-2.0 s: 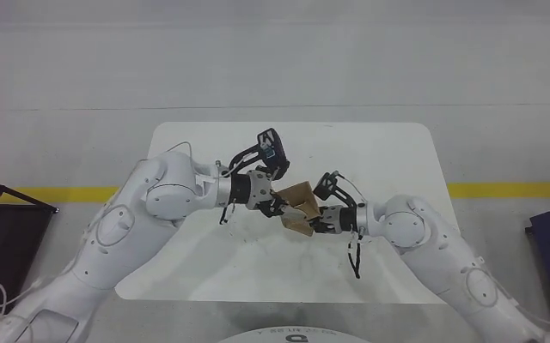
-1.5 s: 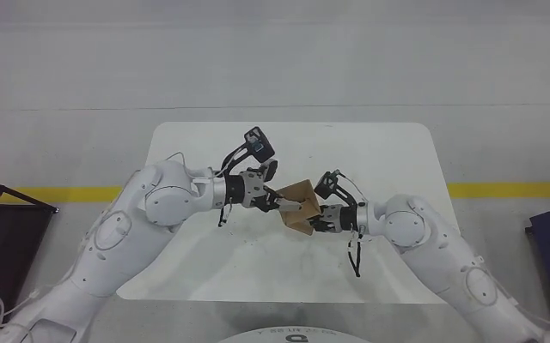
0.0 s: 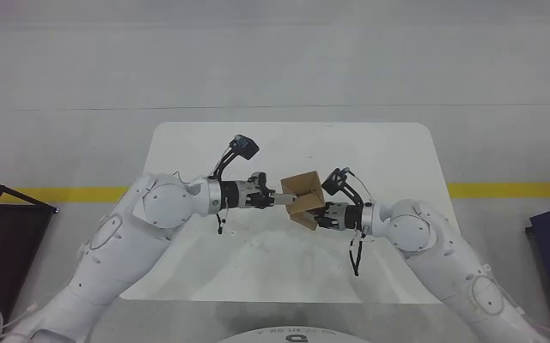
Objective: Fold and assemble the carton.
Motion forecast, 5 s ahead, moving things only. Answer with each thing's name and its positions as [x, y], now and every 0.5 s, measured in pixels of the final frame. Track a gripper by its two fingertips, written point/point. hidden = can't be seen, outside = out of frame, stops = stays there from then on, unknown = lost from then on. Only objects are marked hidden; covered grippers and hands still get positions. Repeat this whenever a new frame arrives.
brown cardboard carton: [303, 198] [301, 198] [300, 197] [305, 194] [310, 193] [309, 194] [307, 196] [305, 198] [303, 202] [300, 206] [299, 209]
left gripper: [296, 199]/[265, 176] [292, 196]/[278, 187] [290, 193]/[285, 193] [283, 182]/[261, 170] [267, 174]/[232, 153] [260, 173]/[223, 151] stops
right gripper: [305, 214]/[307, 214] [305, 212]/[307, 214] [305, 212]/[307, 214] [305, 212]/[307, 214] [306, 213]/[309, 215] [306, 213]/[310, 217] [304, 212]/[310, 219] [302, 211]/[309, 222] [299, 208]/[306, 219] [294, 204]/[300, 213] [293, 198]/[297, 208]

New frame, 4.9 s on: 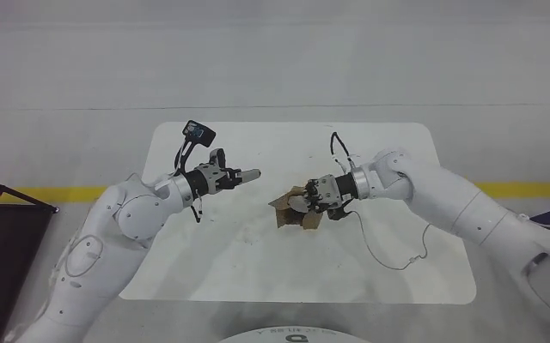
brown cardboard carton: [298, 209] [303, 208] [307, 206] [312, 204] stops
left gripper: [260, 173]/[223, 151] [260, 173]/[223, 151] [260, 173]/[223, 151] [260, 173]/[223, 151] [261, 174]/[224, 151] [271, 173]/[234, 148] [282, 179]/[247, 150] [284, 185]/[251, 154] [283, 188]/[253, 158] [287, 193]/[258, 165] [294, 207]/[268, 176]
right gripper: [290, 201]/[295, 208] [305, 185]/[308, 210] [319, 170]/[322, 213] [334, 154]/[336, 215] [339, 140]/[331, 186] [341, 149]/[341, 170] [346, 172]/[365, 167] [346, 197]/[378, 175] [336, 212]/[373, 185] [328, 211]/[366, 184] [325, 196]/[364, 171]

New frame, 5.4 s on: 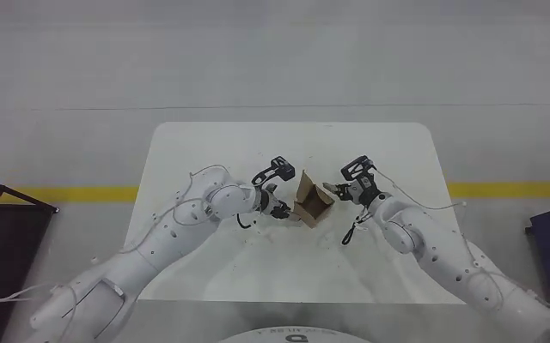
brown cardboard carton: [313, 202] [313, 202] [313, 202] [308, 203] [303, 206] [290, 207] [290, 207] [290, 207] [290, 207] [283, 198] [280, 197]
left gripper: [300, 219]/[276, 184] [296, 209]/[270, 177] [291, 200]/[265, 169] [293, 208]/[267, 177] [291, 214]/[266, 183] [289, 201]/[256, 177] [293, 199]/[262, 177] [284, 199]/[253, 183] [289, 201]/[273, 191] [278, 200]/[274, 194] [280, 194]/[265, 180]
right gripper: [323, 184]/[363, 161] [327, 196]/[366, 174] [331, 208]/[369, 187] [323, 210]/[358, 187] [315, 216]/[347, 189] [317, 202]/[354, 178] [315, 205]/[352, 179] [315, 206]/[353, 180] [312, 204]/[350, 178] stops

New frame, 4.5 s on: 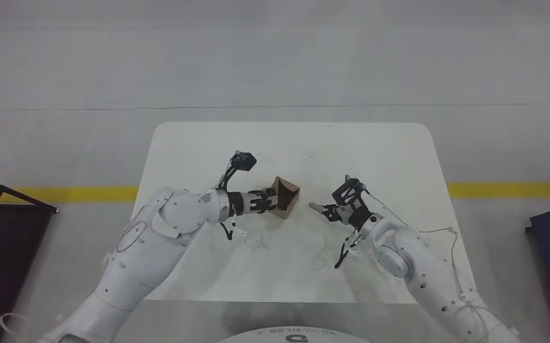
brown cardboard carton: [283, 198] [280, 197] [280, 197] [279, 196] [280, 196] [288, 208] [297, 208] [292, 211] [288, 214] [287, 211] [286, 209]
left gripper: [278, 200]/[274, 194] [280, 194]/[265, 180] [288, 194]/[252, 166] [285, 191]/[262, 171] [279, 183]/[274, 178] [284, 194]/[280, 187] [289, 191]/[285, 185] [274, 196]/[271, 198] [266, 198]/[263, 204] [265, 203]/[265, 210] [264, 205]/[266, 212]
right gripper: [309, 203]/[347, 176] [309, 203]/[347, 175] [309, 204]/[347, 177] [309, 205]/[347, 178] [309, 206]/[347, 178] [309, 206]/[347, 179] [314, 207]/[349, 180] [309, 214]/[343, 181] [307, 214]/[342, 180] [305, 225]/[332, 182] [297, 220]/[324, 176]

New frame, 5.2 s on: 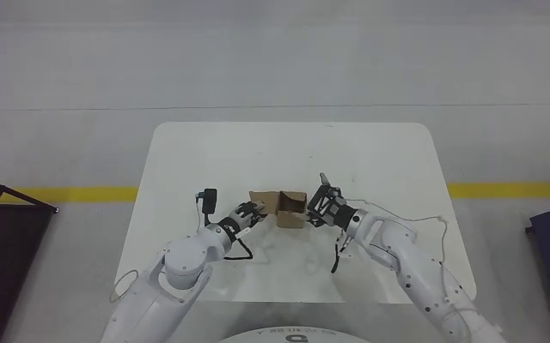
left gripper: [264, 205]/[266, 212] [265, 204]/[267, 211] [266, 202]/[268, 210] [266, 202]/[268, 208] [263, 197]/[267, 207] [261, 192]/[266, 205] [256, 185]/[259, 205] [243, 171]/[228, 203] [244, 176]/[202, 189] [244, 186]/[197, 187] [260, 183]/[213, 182]
right gripper: [294, 215]/[321, 173] [290, 206]/[321, 167] [287, 196]/[321, 161] [285, 198]/[315, 162] [284, 193]/[314, 156] [283, 187]/[312, 150] [286, 181]/[315, 144] [302, 175]/[337, 140] [314, 183]/[355, 148] [320, 181]/[360, 152] [306, 182]/[341, 152]

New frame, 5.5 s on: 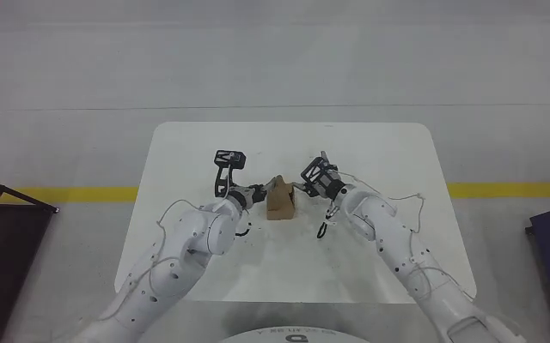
brown cardboard carton: [280, 200] [283, 202] [286, 205] [287, 205] [288, 202] [287, 202] [286, 203] [286, 203] [286, 203] [289, 205] [292, 207]
left gripper: [277, 179]/[229, 178] [279, 182]/[234, 177] [282, 185]/[238, 176] [284, 189]/[240, 178] [285, 194]/[241, 181] [278, 197]/[234, 186] [268, 200]/[224, 189] [271, 194]/[227, 185] [270, 193]/[226, 184] [272, 192]/[229, 183] [276, 190]/[232, 180]
right gripper: [291, 184]/[323, 152] [297, 196]/[328, 163] [304, 209]/[334, 175] [305, 206]/[337, 172] [303, 192]/[338, 159] [295, 186]/[328, 152] [286, 186]/[312, 150] [285, 186]/[311, 148] [280, 183]/[306, 143] [277, 183]/[301, 142] [277, 183]/[301, 142]

